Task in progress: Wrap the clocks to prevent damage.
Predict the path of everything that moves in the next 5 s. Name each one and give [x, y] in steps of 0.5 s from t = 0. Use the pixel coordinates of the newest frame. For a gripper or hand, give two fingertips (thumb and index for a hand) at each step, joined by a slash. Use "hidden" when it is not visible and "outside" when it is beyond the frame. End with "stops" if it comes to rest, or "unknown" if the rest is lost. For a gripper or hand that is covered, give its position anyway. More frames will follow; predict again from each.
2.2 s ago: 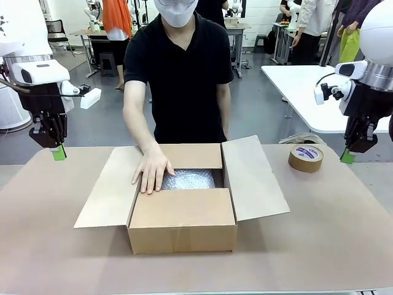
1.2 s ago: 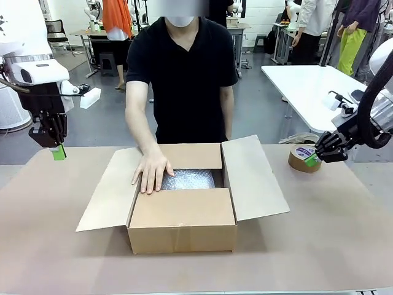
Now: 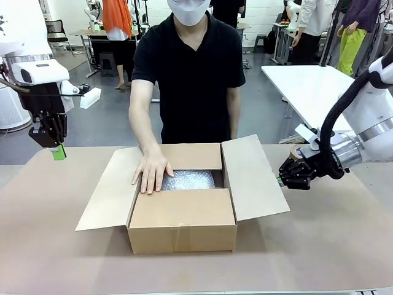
hand on the left: [174, 176]/[158, 191] [174, 176]/[158, 191] [174, 176]/[158, 191] [174, 176]/[158, 191] [174, 177]/[159, 192] [176, 137]/[169, 148] outside outside outside outside outside
robot's left gripper: [61, 159]/[61, 159] [61, 159]/[61, 159] [61, 159]/[61, 159] [61, 159]/[61, 159] [61, 159]/[61, 159] [61, 159]/[61, 159] [61, 159]/[61, 159] [61, 159]/[61, 159] [64, 159]/[65, 159] [63, 151]/[63, 151] [61, 168]/[61, 168]
robot's right gripper: [269, 186]/[269, 186] [254, 169]/[254, 169] [239, 165]/[239, 165] [220, 169]/[220, 169] [214, 177]/[214, 177] stops

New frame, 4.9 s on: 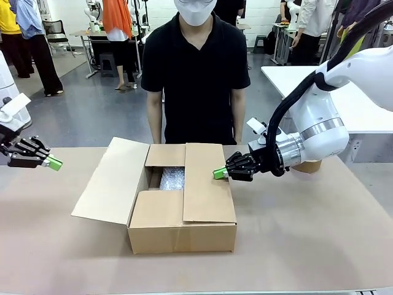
hand on the right: outside outside outside outside outside outside outside [236, 145]/[239, 150] [233, 142]/[237, 145] outside [307, 151]/[322, 167]
robot's left gripper: [60, 168]/[60, 168] [60, 169]/[60, 169] [73, 184]/[73, 183] [93, 188]/[93, 188] [112, 176]/[112, 176] [128, 168]/[128, 168] [144, 175]/[144, 175] [147, 180]/[147, 180] [151, 182]/[151, 182] stops

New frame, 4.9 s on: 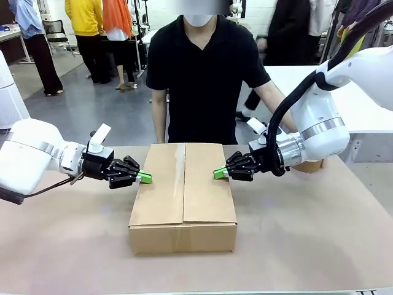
brown tape roll: [306, 159] hidden [232, 124] [192, 114] [184, 116] [181, 117] [181, 122] [181, 137] [180, 157] [179, 159] [182, 164]
hand on the left: outside outside [188, 119]/[186, 129] [193, 99]/[189, 111] [186, 103]/[181, 113] [179, 111]/[180, 119] [176, 123]/[178, 128] [176, 162]/[177, 168] [179, 200]/[177, 206] [182, 217]/[181, 225] [184, 226]/[183, 235]
hand on the right: [307, 151]/[322, 167] outside [234, 115]/[233, 125] [198, 106]/[194, 112] [186, 104]/[186, 112] [179, 98]/[186, 108] [181, 100]/[188, 115] [179, 119]/[189, 131] [177, 136]/[189, 148] [180, 145]/[190, 155] [183, 153]/[193, 165]

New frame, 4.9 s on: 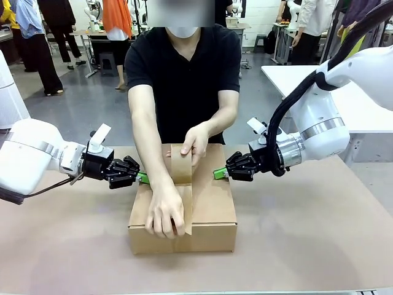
brown tape roll: [182, 164] [182, 165] [182, 164] [182, 155] [181, 143] [182, 137] [184, 130] [185, 128] [185, 137] [186, 143] [186, 143]
hand on the left: [184, 226]/[182, 235] [188, 224]/[187, 234] [195, 218]/[189, 235] [200, 213]/[189, 236] [201, 210]/[189, 236] [201, 209]/[189, 236] [201, 209]/[189, 236] [201, 209]/[189, 236] [202, 210]/[189, 236] [199, 200]/[189, 222] [192, 172]/[189, 187]
hand on the right: [183, 153]/[193, 164] [184, 154]/[194, 167] [179, 147]/[192, 160] [178, 136]/[189, 147] [183, 127]/[188, 136] [183, 123]/[189, 132] [183, 120]/[191, 128] [184, 121]/[192, 128] [184, 132]/[193, 138] [185, 139]/[194, 144] [184, 140]/[194, 145]

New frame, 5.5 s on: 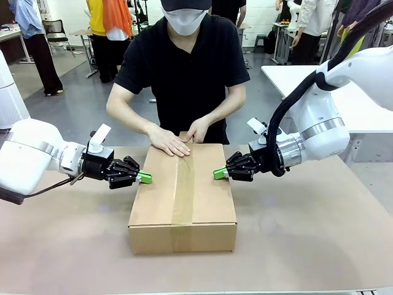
brown cardboard box: [183, 197] [183, 197] [183, 197] [183, 197] [183, 197] [183, 197] [183, 197] [183, 196] [190, 173] [220, 140] [275, 111]
brown tape roll: [186, 143] [225, 136] [284, 143] [319, 155] stops
hand on the left: [185, 144]/[190, 151] [186, 145]/[191, 151] [186, 145]/[191, 150] [174, 140]/[173, 147] outside [149, 144]/[146, 151] [145, 139]/[144, 154] [148, 139]/[144, 157] [158, 125]/[149, 142] [179, 104]/[175, 120] [232, 91]/[238, 105]
hand on the right: [183, 141]/[195, 146] [218, 134]/[227, 140] [238, 129]/[247, 136] outside outside [224, 144]/[230, 150] [226, 142]/[233, 159] [222, 139]/[231, 162] [218, 125]/[228, 143] [231, 103]/[239, 115] [258, 82]/[263, 91]
robot's left gripper: [152, 180]/[152, 180] [152, 180]/[152, 180] [152, 180]/[152, 180] [152, 180]/[152, 180] [151, 179]/[151, 179] [128, 140]/[128, 140] [92, 121]/[92, 120] [90, 121]/[90, 121] [90, 121]/[91, 121] [90, 121]/[90, 121] [81, 124]/[93, 113]
robot's right gripper: [214, 176]/[214, 176] [214, 176]/[214, 176] [214, 176]/[214, 176] [214, 176]/[214, 176] [215, 175]/[215, 176] [239, 140]/[239, 140] [278, 112]/[278, 112] [281, 112]/[281, 112] [281, 112]/[281, 112] [281, 112]/[281, 112] [281, 111]/[284, 114]

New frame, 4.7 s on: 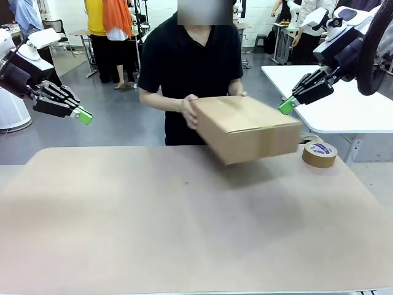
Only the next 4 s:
brown cardboard box: [244, 128] [296, 99] [317, 92] [330, 95] [341, 98] stops
hand on the left: [196, 98]/[196, 115] [255, 86]/[266, 99] [288, 85]/[293, 95] outside outside outside [314, 108]/[325, 115] stops
hand on the right: [243, 94]/[249, 104] [268, 75]/[272, 82] [279, 72]/[284, 78] [291, 75]/[297, 80] [302, 78]/[308, 83] [304, 80]/[308, 87] [306, 81]/[309, 91] stops
robot's left gripper: [87, 122]/[92, 118] [86, 123]/[93, 116] [75, 124]/[90, 112] [72, 125]/[89, 112] [65, 120]/[80, 107] [32, 127]/[49, 111] [27, 139]/[43, 121] stops
robot's right gripper: [280, 108]/[285, 114] [282, 108]/[290, 116] [281, 113]/[289, 121] [282, 113]/[290, 121] [286, 105]/[293, 115] [298, 115]/[302, 131] stops

